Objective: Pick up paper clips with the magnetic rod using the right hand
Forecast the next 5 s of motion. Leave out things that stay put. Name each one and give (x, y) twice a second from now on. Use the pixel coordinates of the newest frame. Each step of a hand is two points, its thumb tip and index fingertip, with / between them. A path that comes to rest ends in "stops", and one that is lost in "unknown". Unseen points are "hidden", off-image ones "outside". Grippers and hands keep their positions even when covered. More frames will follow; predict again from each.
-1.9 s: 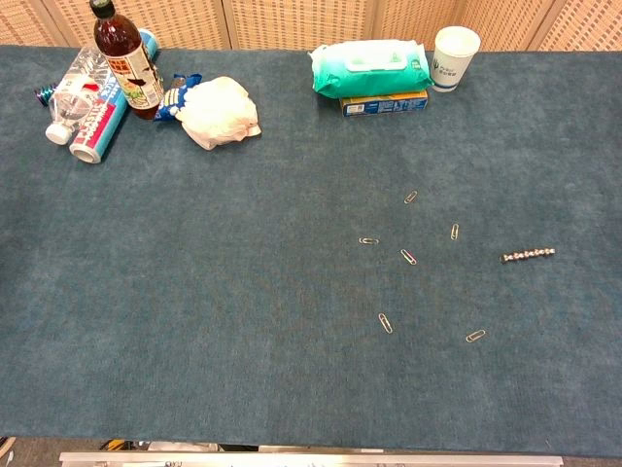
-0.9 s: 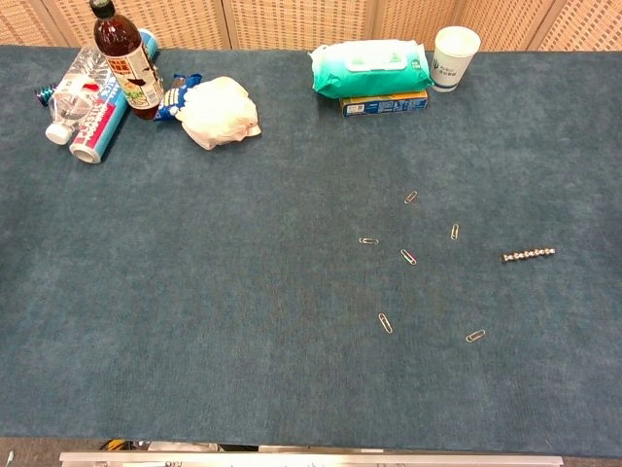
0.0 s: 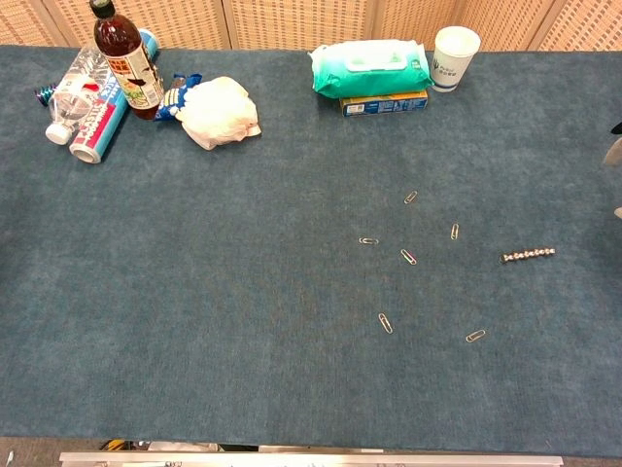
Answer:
white and black robot hand: (616, 211)/(606, 161) (589, 224)/(576, 191) (575, 236)/(561, 210) (561, 251)/(545, 229) (558, 255)/(542, 234) (554, 263)/(538, 242) (556, 264)/(541, 240) (555, 265)/(543, 241) (551, 262)/(541, 241) stops

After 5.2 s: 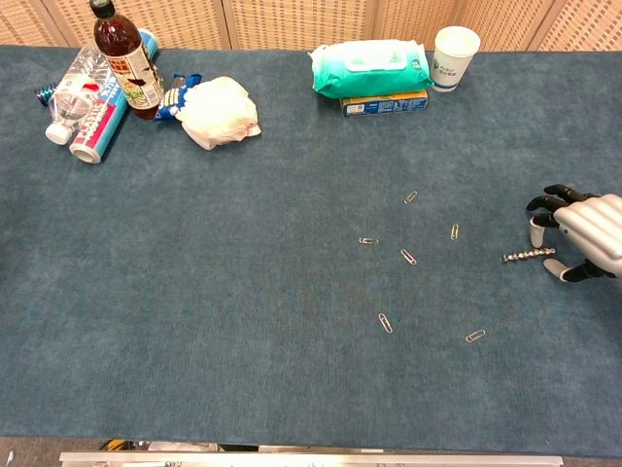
beaded metal magnetic rod: (528, 255) (528, 255) (530, 256) (531, 256) (535, 257) (537, 257) (539, 257) (544, 252) (549, 249) (541, 236) (515, 216)
white and black robot hand: (546, 262)/(536, 245) (544, 259)/(538, 246) (545, 258)/(538, 247) (547, 257)/(539, 247) (550, 257)/(542, 247) (552, 258)/(545, 247) (554, 257)/(546, 247) (560, 251)/(553, 243) (562, 247)/(555, 238) (550, 236)/(543, 227) (525, 215)/(517, 207)

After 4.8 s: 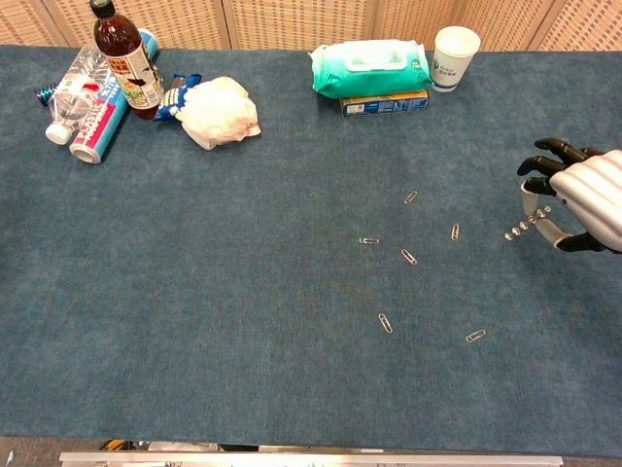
beaded metal magnetic rod: (528, 223) (498, 210) (481, 211) (471, 209) (464, 194) (450, 177) (433, 176) (429, 178) (456, 176) (514, 193) (520, 202)
metal paper clip: (455, 232) (455, 232) (455, 232) (453, 229) (445, 214) (432, 198) (419, 196) (417, 199) (438, 198) (492, 213) (499, 222)
metal paper clip: (410, 197) (410, 197) (410, 197) (410, 197) (410, 197) (410, 197) (410, 197) (413, 197) (433, 197) (487, 210) (494, 220)
white and black robot hand: (538, 223)/(531, 214) (507, 208)/(500, 201) (489, 208)/(483, 202) (478, 207)/(471, 200) (470, 191)/(464, 184) (456, 175)/(449, 168) (439, 172)/(432, 165) (432, 174)/(426, 168) (461, 174)/(454, 167) (521, 191)/(514, 182) (527, 200)/(520, 193)

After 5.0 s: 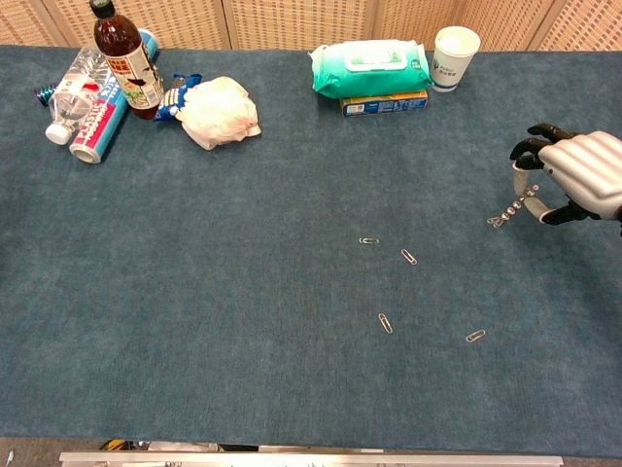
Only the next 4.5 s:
beaded metal magnetic rod: (520, 202) (493, 203) (451, 220) (421, 233) (427, 230) (470, 213) (516, 202) (530, 204) stops
metal paper clip: (499, 222) (472, 224) (434, 241) (407, 255) (412, 253) (450, 236) (495, 223) (516, 224) (522, 223) (523, 223)
metal paper clip: (494, 220) (467, 222) (429, 239) (402, 253) (407, 251) (445, 233) (490, 221) (513, 224) (521, 223) (522, 223)
metal paper clip: (408, 257) (408, 257) (408, 257) (411, 257) (424, 251) (462, 236) (505, 224) (517, 228) stops
white and black robot hand: (527, 200)/(520, 193) (500, 201)/(492, 195) (456, 219)/(449, 211) (426, 232)/(418, 225) (433, 229)/(425, 222) (477, 212)/(468, 204) (523, 203)/(513, 189) (541, 209)/(518, 172) (591, 197)/(569, 127) outside

